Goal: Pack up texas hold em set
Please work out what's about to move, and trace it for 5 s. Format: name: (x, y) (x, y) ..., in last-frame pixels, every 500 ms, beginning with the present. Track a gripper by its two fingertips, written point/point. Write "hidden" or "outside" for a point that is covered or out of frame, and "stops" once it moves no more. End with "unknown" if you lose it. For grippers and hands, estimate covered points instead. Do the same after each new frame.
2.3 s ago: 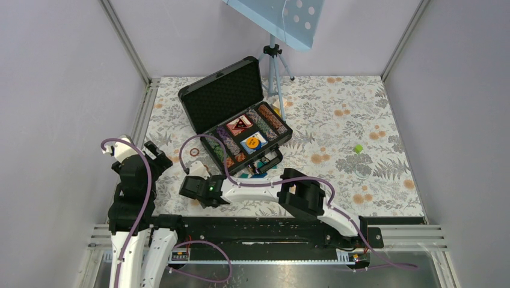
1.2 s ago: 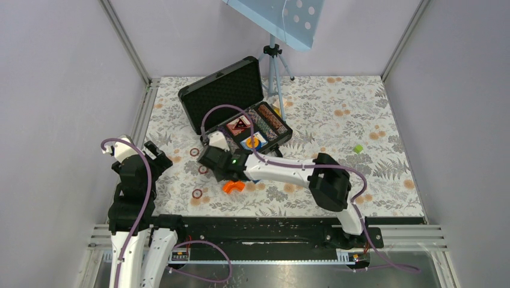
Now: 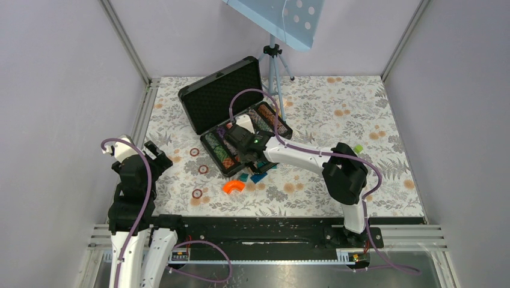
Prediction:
robot's right gripper: (246, 155)/(255, 152) (248, 153)/(257, 149) (254, 139)/(263, 136) (266, 148)/(274, 145) (266, 149)/(275, 146) (267, 167)/(275, 164) (280, 187)/(288, 184) (280, 184)/(293, 181) (250, 175)/(266, 168) (196, 195)/(210, 187) (190, 196)/(203, 188)

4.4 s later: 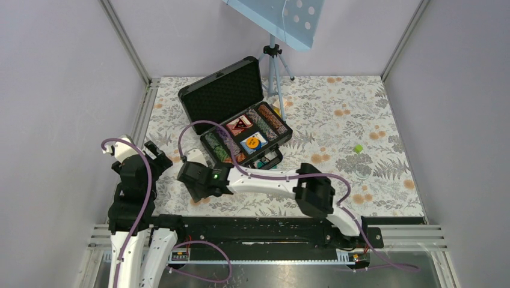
robot's right gripper: (197, 194)/(210, 185) (191, 196)/(204, 188) (192, 195)/(203, 188) (194, 196)/(203, 189) (196, 195)/(204, 189) (205, 197)/(215, 188) (194, 196)/(205, 187) (196, 194)/(206, 186) (197, 192)/(205, 185) (198, 191)/(205, 185) (208, 192)/(214, 186)

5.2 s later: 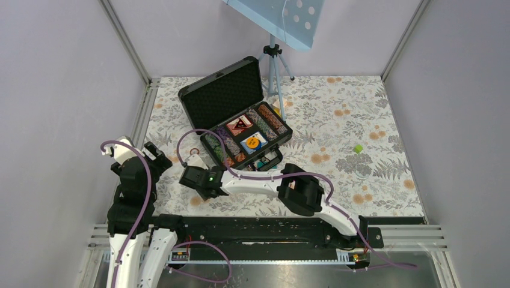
robot's right gripper: (207, 191)/(214, 186) (211, 188)/(218, 183) (252, 182)/(259, 178) (269, 183)/(276, 181) (223, 167)/(232, 163) (192, 174)/(202, 166) (197, 170)/(208, 162) (197, 173)/(207, 164) (198, 172)/(208, 164) (200, 170)/(208, 164) (204, 174)/(211, 169)

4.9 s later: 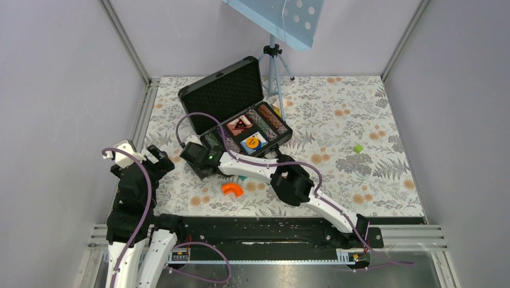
robot's right gripper: (203, 173)/(210, 167) (205, 176)/(212, 171) (202, 176)/(212, 169) (203, 176)/(215, 168) (202, 176)/(213, 168) (205, 177)/(214, 171) (208, 184)/(220, 175) (212, 185)/(221, 177) (207, 192)/(217, 185) (207, 195)/(220, 185) (210, 195)/(221, 186)

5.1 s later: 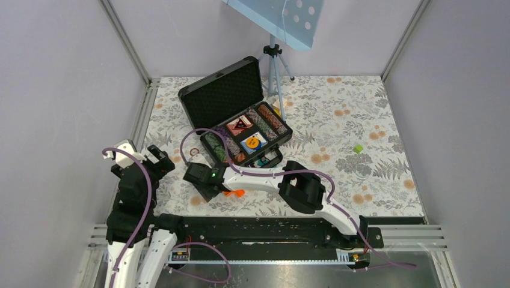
robot's right gripper: (210, 195)/(219, 186) (209, 193)/(218, 186) (209, 191)/(217, 184) (209, 190)/(216, 184) (206, 183)/(213, 178) (209, 185)/(218, 178) (204, 185)/(218, 175) (205, 183)/(215, 176) stops

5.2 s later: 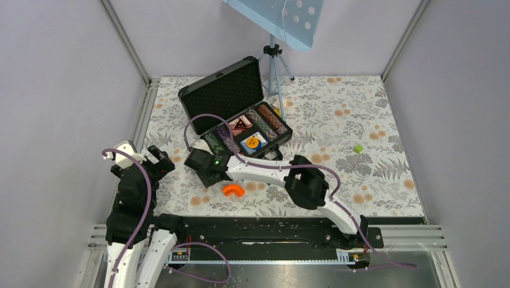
robot's right gripper: (208, 181)/(216, 176) (225, 182)/(233, 177) (262, 185)/(270, 181) (288, 185)/(297, 183) (295, 185)/(304, 183) (295, 186)/(309, 184) (287, 178)/(302, 176) (225, 162)/(240, 155) (189, 160)/(201, 150) (189, 165)/(200, 153) (207, 152)/(221, 140)

